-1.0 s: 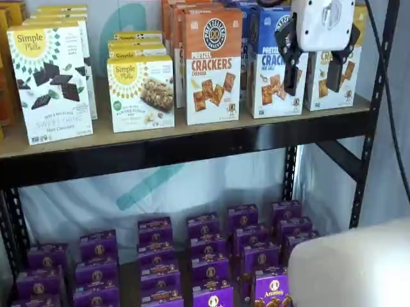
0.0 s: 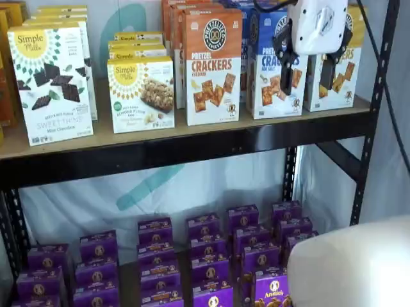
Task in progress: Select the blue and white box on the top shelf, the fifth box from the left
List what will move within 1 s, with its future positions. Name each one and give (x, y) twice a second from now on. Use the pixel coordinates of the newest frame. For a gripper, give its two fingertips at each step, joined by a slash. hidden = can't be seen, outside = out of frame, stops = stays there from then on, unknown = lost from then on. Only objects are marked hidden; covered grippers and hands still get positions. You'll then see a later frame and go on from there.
robot gripper: (286, 93)/(326, 88) (279, 65)/(317, 60) (271, 39)/(310, 34)

